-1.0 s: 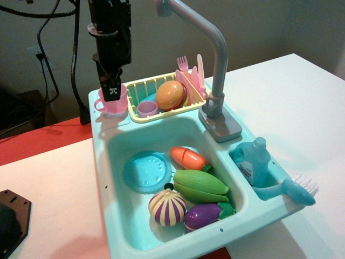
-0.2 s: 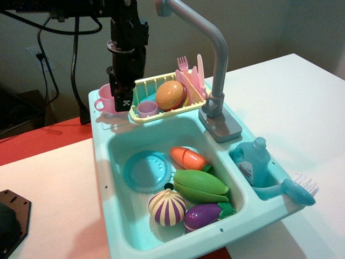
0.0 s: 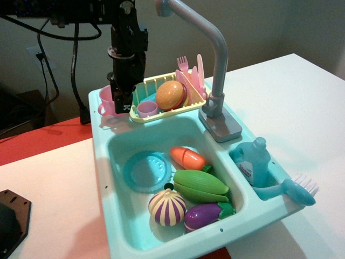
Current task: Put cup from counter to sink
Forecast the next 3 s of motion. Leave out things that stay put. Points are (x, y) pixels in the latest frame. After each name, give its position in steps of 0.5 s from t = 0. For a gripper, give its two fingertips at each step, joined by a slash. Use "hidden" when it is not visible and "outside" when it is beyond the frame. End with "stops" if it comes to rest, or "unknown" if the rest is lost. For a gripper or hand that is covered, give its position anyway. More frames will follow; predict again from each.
pink cup with handle: (114, 101) (113, 99) (122, 96) (148, 114) (160, 140) (151, 156) (148, 165)
black robot gripper: (125, 112)/(122, 93) (120, 109)/(119, 98) (128, 106)/(127, 96) (155, 130)/(152, 116) (169, 163)/(165, 146) (161, 184)/(157, 165) (155, 189)/(152, 161)

